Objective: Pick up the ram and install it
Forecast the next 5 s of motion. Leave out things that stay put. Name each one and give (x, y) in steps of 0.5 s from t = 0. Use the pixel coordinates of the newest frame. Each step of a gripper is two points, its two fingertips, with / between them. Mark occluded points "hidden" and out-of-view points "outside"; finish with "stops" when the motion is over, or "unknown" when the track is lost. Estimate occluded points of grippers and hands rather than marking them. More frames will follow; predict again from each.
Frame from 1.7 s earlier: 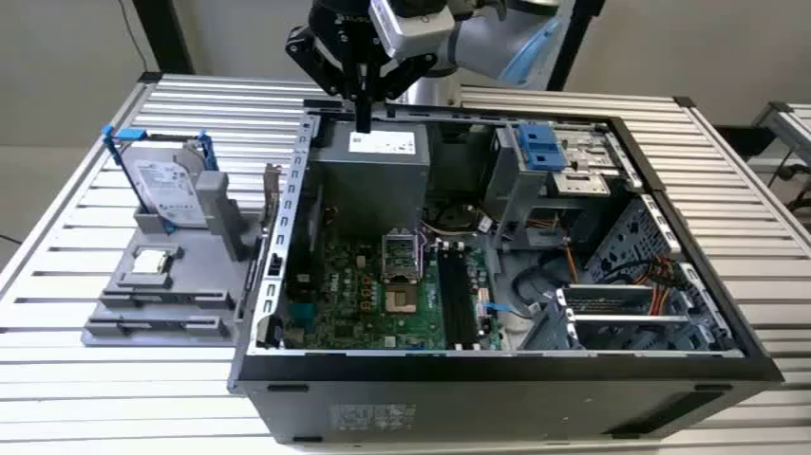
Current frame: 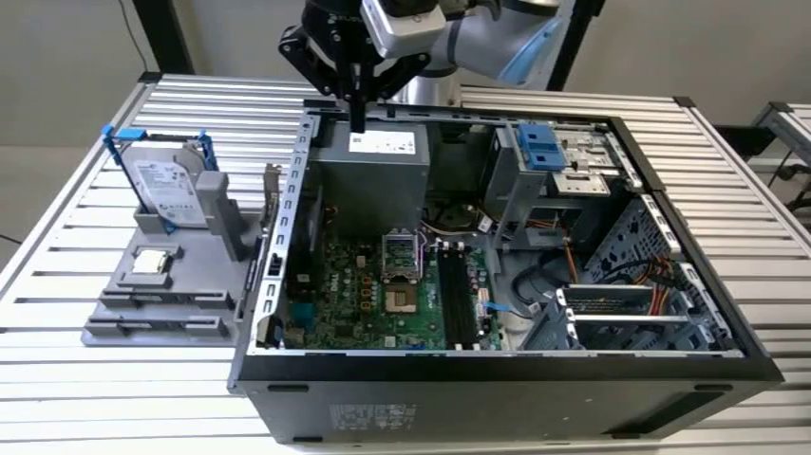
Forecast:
gripper: (360, 127)/(360, 127) (355, 126)/(355, 126) (349, 126)/(349, 126) (343, 126)/(343, 126) (336, 126)/(336, 126) (329, 126)/(329, 126) (320, 125)/(320, 125) (312, 125)/(312, 125) (305, 125)/(305, 125) (299, 125)/(299, 125) (291, 124)/(291, 124)

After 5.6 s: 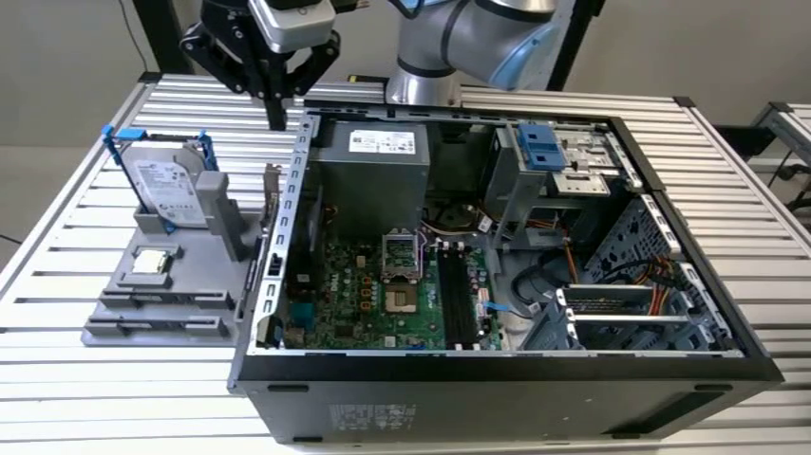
gripper: (281, 124)/(281, 124) (272, 124)/(272, 124) (262, 123)/(262, 123) (252, 123)/(252, 123) (244, 123)/(244, 123) (233, 122)/(233, 122) (223, 122)/(223, 122) (212, 122)/(212, 122) (202, 121)/(202, 121) (192, 121)/(192, 121) (182, 121)/(182, 121)

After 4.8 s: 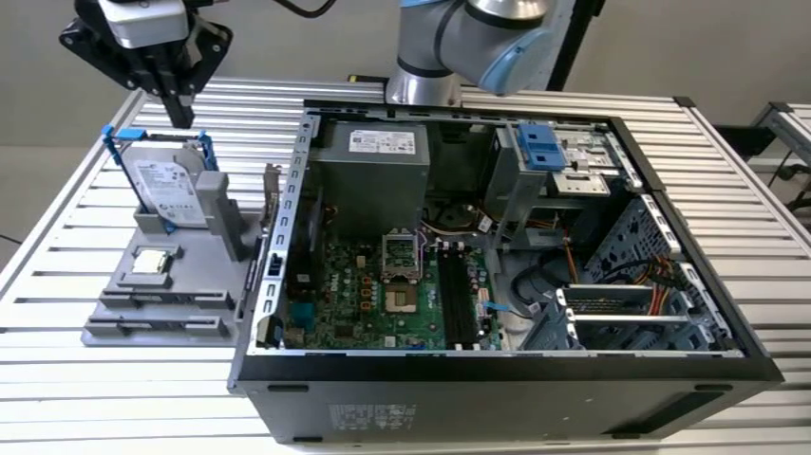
gripper: (186, 121)/(186, 121) (176, 121)/(176, 121) (166, 120)/(166, 120) (158, 120)/(158, 120) (157, 120)/(157, 120) (156, 120)/(156, 120) (154, 121)/(154, 121) (149, 124)/(149, 124) (143, 127)/(143, 127) (137, 131)/(137, 131) (132, 135)/(132, 135)

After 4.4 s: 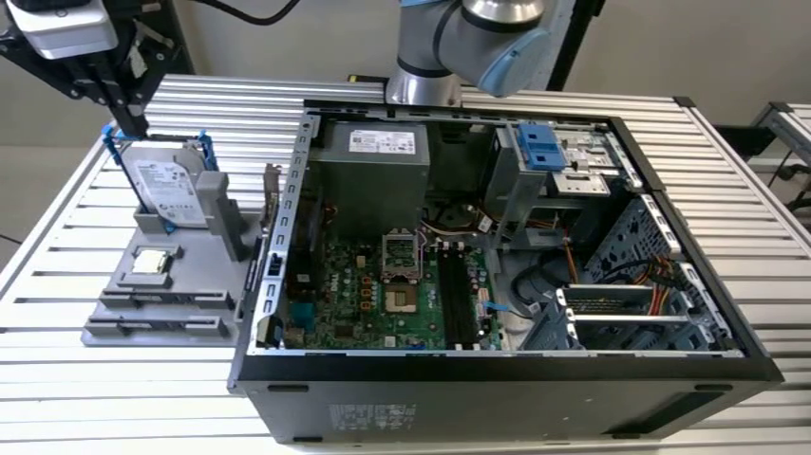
gripper: (138, 130)/(138, 130) (133, 134)/(133, 134) (128, 139)/(128, 139) (125, 144)/(125, 144) (121, 149)/(121, 149) (117, 154)/(117, 154) (112, 160)/(112, 160) (107, 164)/(107, 164) (103, 168)/(103, 168) (99, 172)/(99, 172) (96, 176)/(96, 176)

